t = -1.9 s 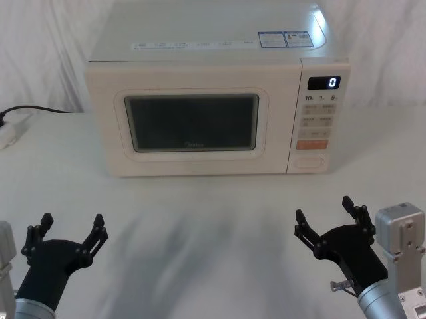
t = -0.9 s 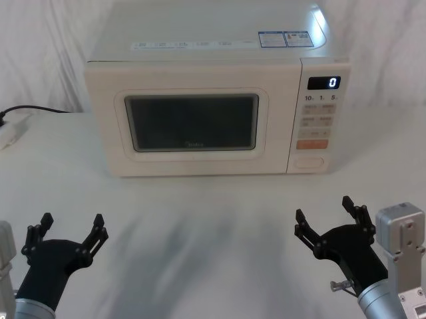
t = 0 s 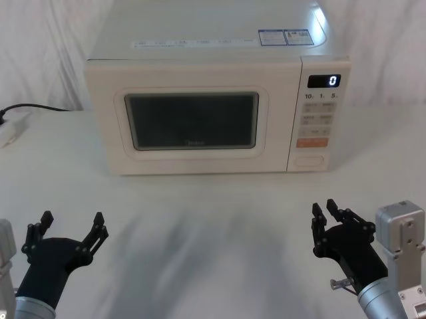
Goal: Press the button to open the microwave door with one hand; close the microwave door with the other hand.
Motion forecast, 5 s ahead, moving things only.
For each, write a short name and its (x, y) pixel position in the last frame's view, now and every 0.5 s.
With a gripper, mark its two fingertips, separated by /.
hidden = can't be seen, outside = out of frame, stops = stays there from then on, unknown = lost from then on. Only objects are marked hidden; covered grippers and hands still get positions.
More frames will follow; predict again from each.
right gripper: (315, 205)/(331, 201) (322, 206)/(327, 205) (320, 199)/(325, 198) (319, 189)/(323, 188) (318, 179)/(323, 178) (316, 172)/(321, 171) (312, 166)/(317, 165) (311, 161)/(316, 161) (311, 159)/(315, 158) stops

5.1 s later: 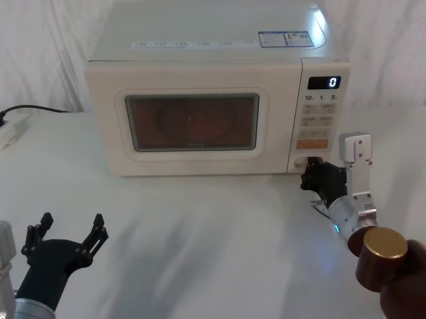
white microwave door: (194, 118) (188, 134) (168, 163) (147, 178) (129, 189) stops
left gripper: (48, 215)/(99, 216) (48, 214)/(99, 215) (48, 214)/(99, 214) (48, 215)/(99, 216) (48, 215)/(99, 217) (48, 215)/(99, 217) (48, 216)/(99, 217) (53, 216)/(93, 216) (64, 216)/(83, 216) (69, 218)/(75, 219) (66, 209)/(72, 209)
right gripper: (310, 158)/(314, 158) (310, 157)/(314, 156) (312, 158)/(317, 158) (319, 163)/(324, 163) (325, 169)/(330, 168) (327, 177)/(332, 177) stops

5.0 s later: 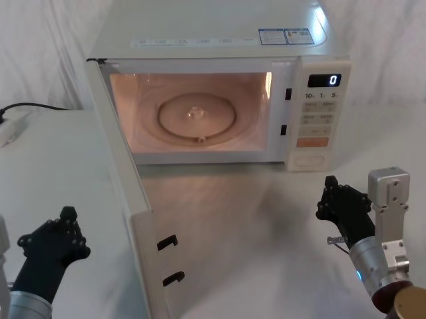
white microwave door: (129, 189) (129, 189) (129, 189) (134, 188) (141, 185) (161, 171) (178, 158) (186, 150) (190, 146) (190, 146) (191, 142)
left gripper: (66, 209)/(72, 209) (56, 189)/(63, 190) (67, 174)/(74, 175) (94, 169)/(100, 170) (122, 168)/(128, 171) (155, 152)/(161, 154) (184, 139)/(190, 141) (199, 128)/(205, 130) (204, 119)/(210, 121) (204, 119)/(210, 121) (209, 114)/(215, 116)

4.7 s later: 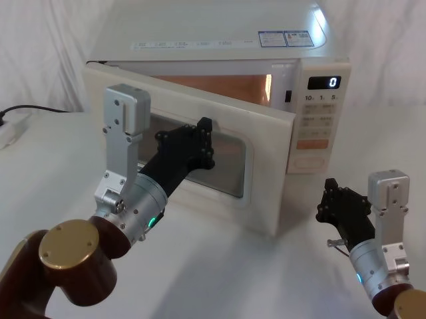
white microwave door: (190, 146) (192, 140) (195, 130) (195, 124) (195, 121) (195, 122) (195, 120) stops
left gripper: (204, 120)/(210, 122) (213, 111)/(219, 112) (222, 99)/(228, 101) (225, 89)/(230, 91) (223, 83)/(228, 85) (214, 85)/(219, 87) (214, 82)/(219, 83) (216, 79)/(222, 80) (219, 79)/(225, 80) (222, 79)/(228, 80) (222, 83)/(227, 85)

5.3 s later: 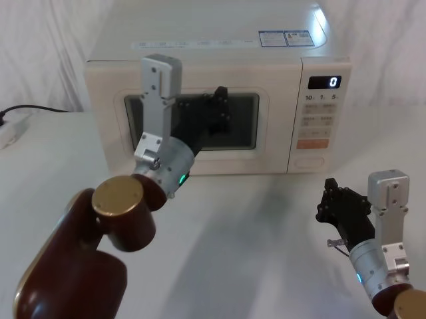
left gripper: (220, 88)/(226, 90) (193, 112)/(198, 114) (173, 133)/(179, 134) (154, 154)/(160, 154) (139, 171)/(144, 171) (137, 173)/(142, 173) (138, 173)/(143, 173) (138, 173)/(143, 173) (130, 172)/(152, 172) (122, 171)/(160, 172) (118, 170)/(165, 171)
right gripper: (328, 180)/(333, 179) (328, 180)/(333, 179) (328, 180)/(333, 179) (328, 180)/(333, 179) (328, 180)/(333, 179) (328, 180)/(333, 179) (322, 179)/(337, 177) (311, 181)/(345, 175) (310, 181)/(348, 175) stops

